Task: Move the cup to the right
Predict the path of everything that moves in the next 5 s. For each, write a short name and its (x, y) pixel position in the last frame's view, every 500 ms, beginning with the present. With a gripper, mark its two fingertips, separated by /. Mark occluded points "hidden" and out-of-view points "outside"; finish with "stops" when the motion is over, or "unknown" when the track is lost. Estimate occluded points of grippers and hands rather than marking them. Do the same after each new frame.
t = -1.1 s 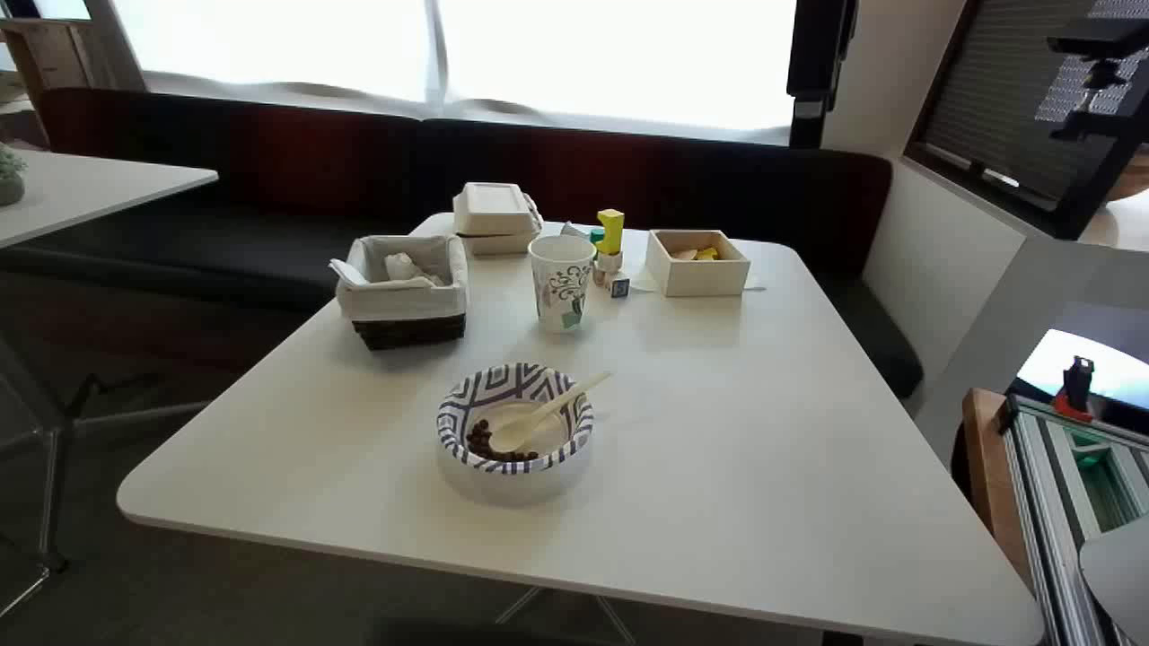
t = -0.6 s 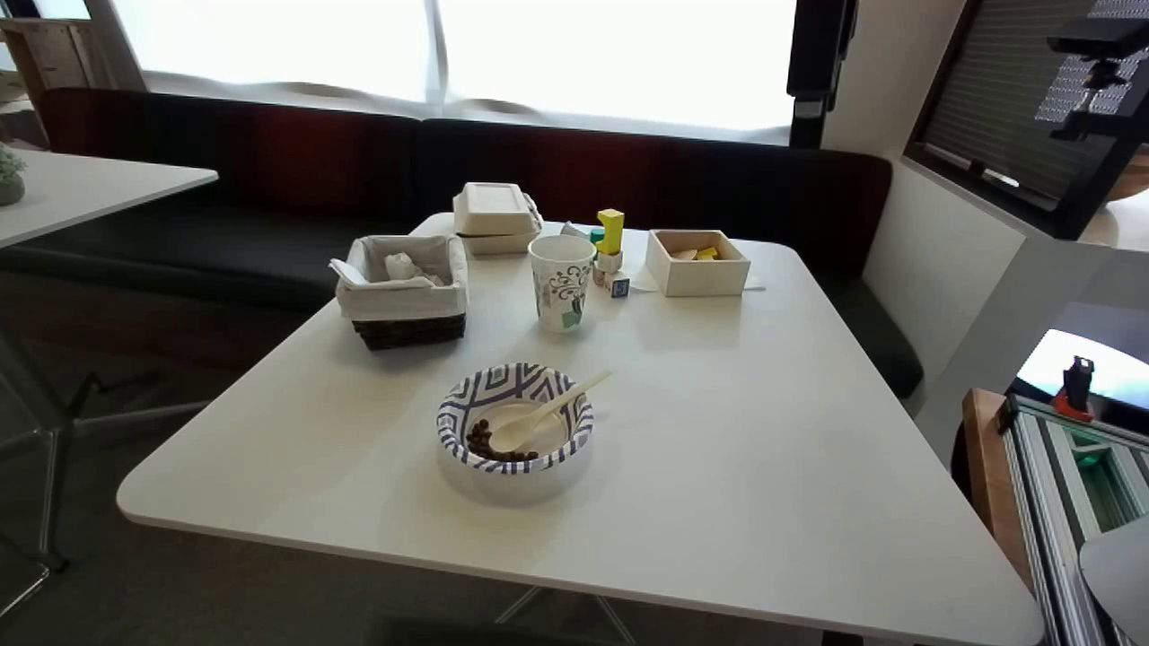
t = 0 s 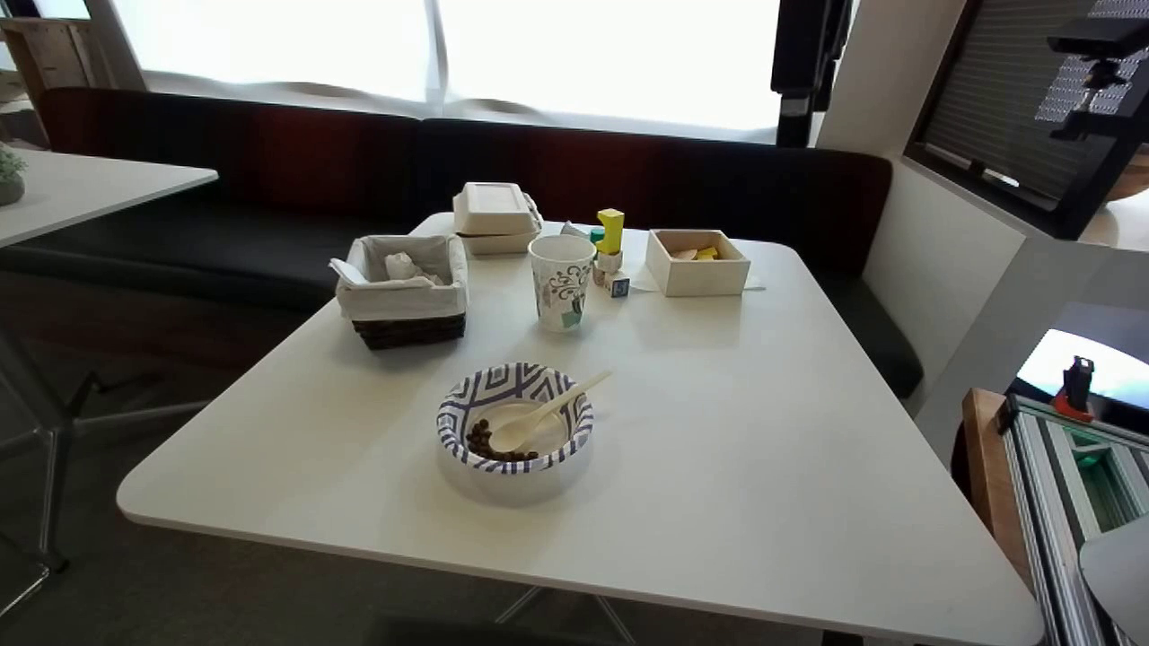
white patterned paper cup: (560, 282) (560, 282) (560, 282) (560, 282) (560, 282) (560, 282) (555, 282) (550, 278) (571, 256) (568, 242) (556, 242)
gripper: (810, 111)/(789, 146) (687, 140)/(612, 166) (616, 186)/(539, 198) (603, 192)/(528, 202) (584, 223)/(511, 225) (546, 246)/(494, 242) (528, 257)/(504, 255) (521, 251)/(519, 251) (550, 226)/(548, 226) (549, 209)/(546, 209) (538, 213)/(536, 213)

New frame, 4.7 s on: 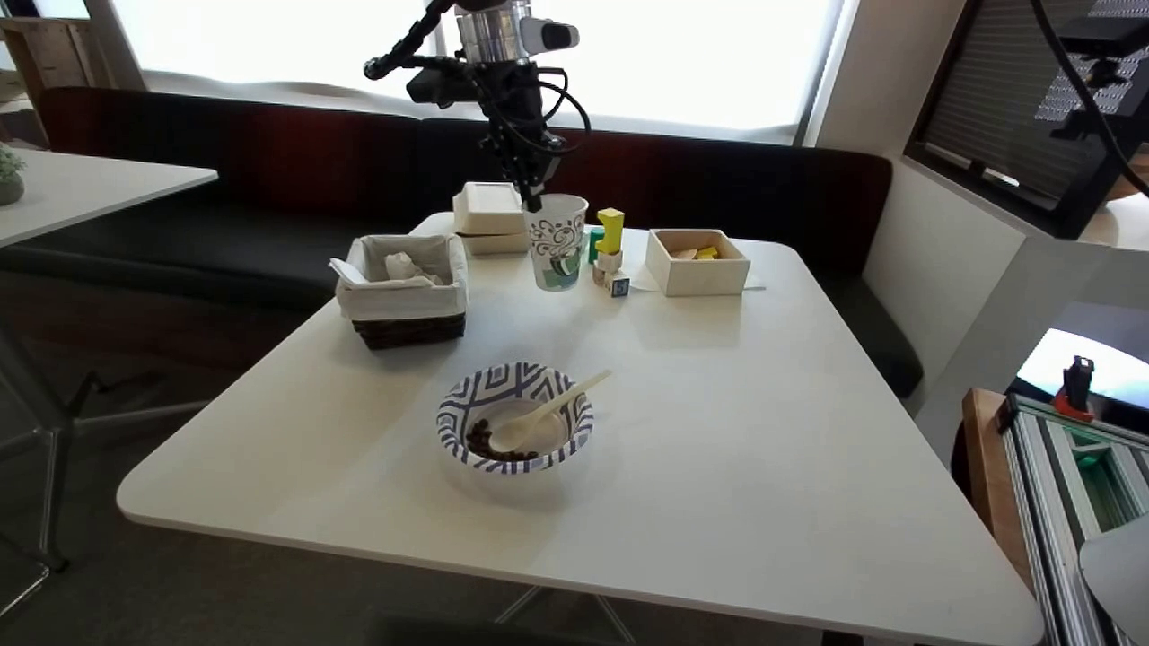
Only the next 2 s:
gripper: (537, 210)/(535, 209) (539, 213)/(538, 213) (540, 216)/(539, 215) (538, 204)/(517, 196) (536, 152)/(487, 141)

